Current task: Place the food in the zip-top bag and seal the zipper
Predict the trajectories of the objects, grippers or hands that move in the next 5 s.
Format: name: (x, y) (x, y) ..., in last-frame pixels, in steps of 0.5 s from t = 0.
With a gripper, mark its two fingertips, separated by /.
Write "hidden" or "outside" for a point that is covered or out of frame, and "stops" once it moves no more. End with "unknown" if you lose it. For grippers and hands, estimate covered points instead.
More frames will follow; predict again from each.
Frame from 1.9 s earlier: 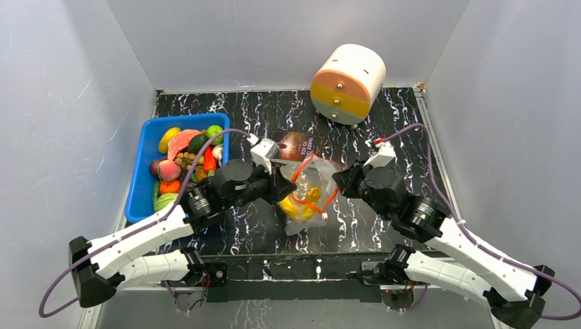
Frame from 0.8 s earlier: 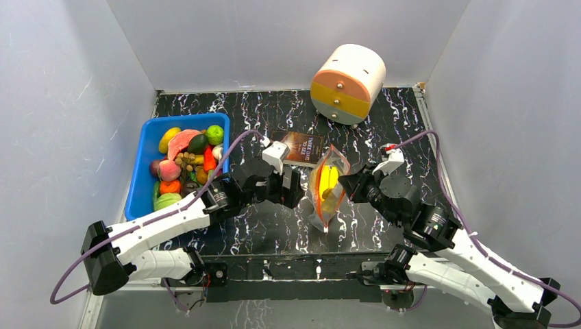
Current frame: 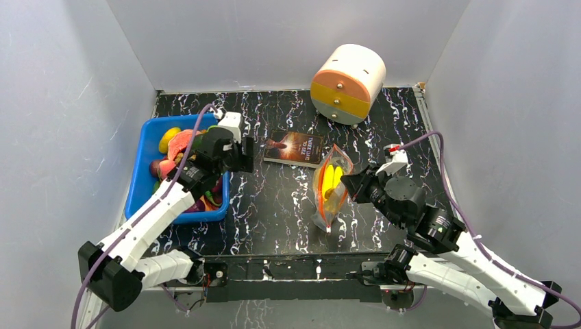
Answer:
clear zip-top bag with orange zipper: (331, 188) (330, 190) (328, 192) (327, 193) (327, 193) (327, 193) (323, 193) (317, 193) (305, 193) (295, 193) (292, 193)
yellow banana bunch: (332, 183) (332, 187) (329, 189) (329, 189) (330, 193) (329, 191) (327, 194) (323, 201) (308, 195) (296, 192) (293, 195)
dark green avocado: (197, 144) hidden hidden hidden hidden hidden (221, 142) (237, 147) (248, 147) (267, 153) (289, 168)
robot's left gripper: (232, 154)/(253, 158) (200, 142)/(221, 144) (189, 138)/(209, 141) (190, 141)/(207, 144) (192, 142)/(206, 145) (192, 142)/(206, 144) (208, 141)/(222, 142) (234, 148)/(243, 150) (243, 147)/(248, 147) (270, 157)/(274, 157) (284, 168)/(289, 168)
robot's right gripper: (342, 177)/(342, 177) (339, 179)/(339, 179) (335, 181)/(335, 181) (335, 181)/(335, 181) (336, 181)/(336, 181) (335, 181)/(335, 181) (326, 182)/(326, 182) (315, 178)/(315, 178) (306, 177)/(306, 177) (299, 176)/(299, 176) (297, 176)/(297, 176)

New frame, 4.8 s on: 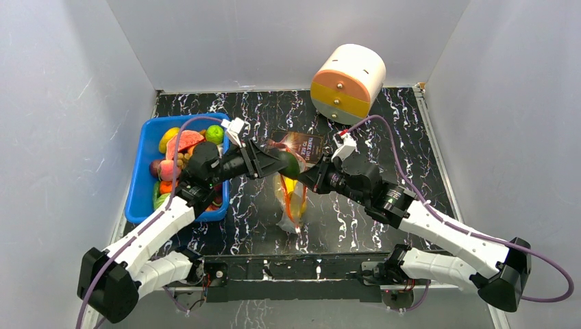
clear zip-top bag with orange zipper: (291, 194) (292, 192) (293, 191) (296, 193) (296, 193) (300, 186) (315, 189) stops
yellow banana bunch: (292, 194) (294, 197) (295, 200) (299, 203) (297, 200) (287, 196) (316, 193) stops
dark green avocado: (288, 164) (291, 173) (294, 181) (296, 189) (294, 188) (291, 188) (318, 184) stops
robot's left gripper: (283, 165)/(288, 165) (281, 171)/(291, 172) (271, 169)/(284, 174) (280, 179)/(284, 180) (284, 180)/(284, 180) (293, 171)/(293, 171) (292, 175)/(296, 177) (267, 161)/(285, 166) (225, 146)/(250, 148) (204, 136)/(227, 134) (201, 129)/(221, 127)
robot's right gripper: (297, 176)/(297, 176) (298, 176)/(298, 176) (300, 175)/(300, 175) (298, 175)/(298, 175) (299, 176)/(299, 176) (327, 168)/(327, 168) (328, 171)/(328, 171) (330, 178)/(330, 178) (327, 178)/(327, 178) stops

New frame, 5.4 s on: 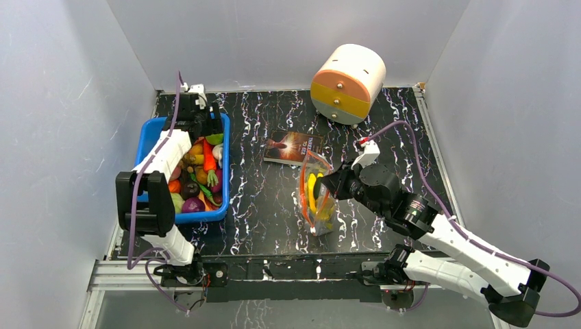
dark green avocado: (319, 188) (319, 188) (319, 188) (318, 188) (317, 189) (315, 190) (313, 191) (312, 192) stops
bright green round fruit: (214, 136) (214, 137) (214, 138) (221, 145) (235, 153) (257, 161) (279, 168) (295, 174) (301, 177) (305, 196) (306, 225)
robot's left gripper: (203, 130)/(221, 127) (208, 133)/(223, 132) (206, 131)/(221, 130) (213, 138)/(227, 138) (230, 152)/(241, 154) (256, 162)/(264, 166) (281, 162)/(287, 169) (295, 169)/(303, 176) (298, 172)/(308, 179) (296, 169)/(309, 179) (281, 169)/(296, 177)

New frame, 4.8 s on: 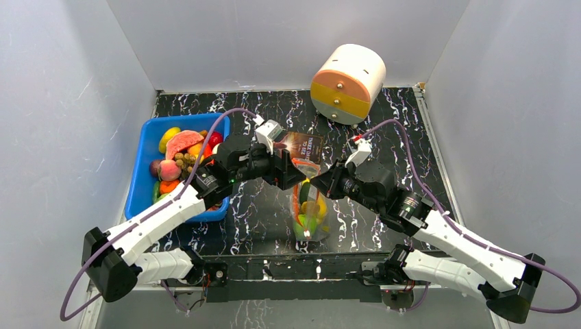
clear zip-top bag with orange zipper: (310, 201) (310, 200) (311, 200) (313, 199) (314, 198) (316, 198) (316, 198) (318, 196) (323, 191) (328, 186) (326, 185)
yellow banana bunch: (312, 200) (312, 198) (314, 196) (316, 194) (318, 194) (319, 194) (319, 194) (321, 192) (326, 186) (332, 181) (329, 180)
dark green avocado: (308, 194) (306, 192) (307, 191) (309, 190) (311, 190) (312, 190) (312, 190) (314, 188) (320, 183) (325, 177) (322, 178)
bright green round fruit: (307, 224) (305, 226) (306, 226) (307, 226) (308, 225) (310, 225) (310, 225) (312, 223) (318, 218) (325, 213) (326, 211)
orange carrot with green top: (210, 164) (210, 164) (210, 164) (210, 164) (210, 164) (210, 164) (210, 163) (214, 161) (224, 159) (234, 158) (253, 167)
robot's left gripper: (292, 168)/(306, 177) (269, 168)/(287, 176) (223, 149)/(245, 151) (202, 157)/(221, 155) (202, 170)/(214, 167) (207, 172)/(216, 169) (209, 172)/(216, 170) (207, 172)/(214, 170) (208, 165)/(214, 164) (228, 168)/(234, 169) (250, 184)/(252, 186)
robot's right gripper: (311, 180)/(311, 180) (313, 180)/(313, 180) (315, 179)/(315, 179) (318, 179)/(318, 179) (320, 179)/(320, 179) (321, 179)/(321, 179) (321, 179)/(321, 179) (321, 179)/(321, 179) (322, 178)/(322, 178) (334, 167)/(334, 167) (331, 163)/(331, 163)

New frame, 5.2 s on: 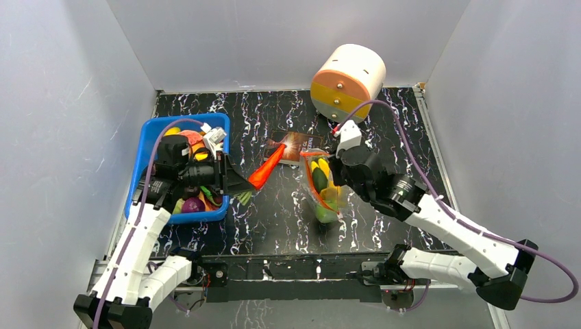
clear zip-top bag with orange zipper: (323, 185) (320, 188) (305, 184) (295, 182) (295, 180) (294, 178) (289, 178) (280, 179) (284, 183) (299, 188) (309, 194)
yellow banana bunch: (326, 181) (323, 184) (308, 180) (299, 178) (300, 179) (300, 180) (295, 178) (284, 173) (282, 176) (295, 186) (313, 194)
dark green avocado: (320, 180) (312, 182) (300, 180) (291, 178) (290, 177) (289, 175) (285, 174) (279, 173) (281, 177) (293, 185) (304, 191)
bright green round fruit: (326, 212) (320, 213) (308, 210) (300, 208) (297, 205) (293, 203) (285, 202) (272, 202) (275, 206) (293, 214) (305, 221)
orange carrot with green top: (262, 173) (275, 181) (278, 182) (280, 181) (282, 178) (283, 175) (284, 174) (283, 176) (288, 179) (300, 186) (309, 195)
robot's left gripper: (251, 185)/(254, 187) (262, 195)/(264, 195) (267, 196)/(269, 196) (270, 184)/(273, 183) (273, 173)/(276, 171) (279, 171)/(284, 168) (259, 165)/(272, 164) (264, 167)/(278, 168) (266, 164)/(266, 164) (285, 171)/(285, 171) (291, 177)/(296, 178)
robot's right gripper: (329, 164)/(329, 164) (314, 164)/(314, 164) (307, 159)/(307, 159) (294, 161)/(294, 161) (288, 166)/(288, 166) (281, 162)/(281, 162) (291, 157)/(291, 157) (288, 163)/(288, 163) (291, 165)/(291, 165) (304, 164)/(304, 164) (315, 166)/(315, 166)

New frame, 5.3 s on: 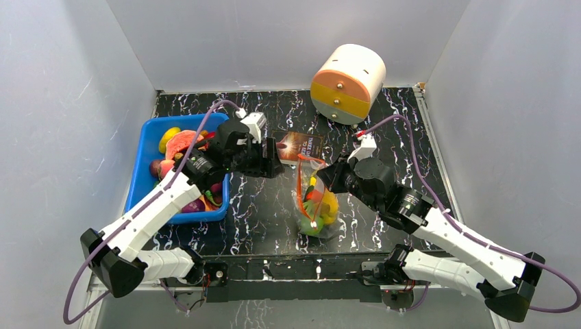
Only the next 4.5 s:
clear zip-top bag with orange zipper: (315, 197) (315, 196) (314, 195) (315, 195) (314, 196) (314, 197) (314, 197) (312, 197) (308, 199) (301, 195)
yellow banana bunch: (322, 198) (319, 194) (317, 191) (318, 193) (317, 194) (317, 194) (316, 195) (314, 195) (309, 196) (303, 194)
dark green avocado: (310, 194) (308, 191) (306, 188) (307, 190) (305, 191) (305, 192) (304, 192) (302, 192) (299, 194) (292, 191)
bright green round fruit: (311, 224) (313, 222) (314, 220) (312, 223) (314, 223) (313, 224) (313, 224) (311, 224) (307, 225) (299, 223)
orange carrot with green top: (313, 200) (313, 194) (312, 189) (312, 191) (311, 191) (311, 192) (310, 192) (308, 192) (304, 194) (296, 192)
bunch of small brown fruit on a stem: hidden hidden hidden (188, 164) (188, 164) (186, 163) (184, 160) (185, 154) (198, 138) (216, 127)
long green chili pepper: (205, 191) (204, 189) (202, 187) (202, 187) (202, 187) (202, 187) (202, 186) (200, 183) (195, 178) (195, 178)
robot's left gripper: (268, 168)/(284, 170) (226, 156)/(248, 154) (202, 161)/(218, 157) (184, 168)/(198, 161) (185, 167)/(194, 164) (189, 162)/(189, 162) (185, 157)/(185, 157) (186, 146)/(186, 146) (199, 128)/(199, 128) (220, 127)/(220, 127)
robot's right gripper: (318, 172)/(318, 172) (320, 172)/(320, 172) (321, 172)/(321, 172) (321, 173)/(321, 173) (321, 174)/(321, 174) (319, 175)/(319, 175) (319, 175)/(319, 175) (316, 175)/(316, 175) (309, 175)/(309, 175) (301, 171)/(301, 171)

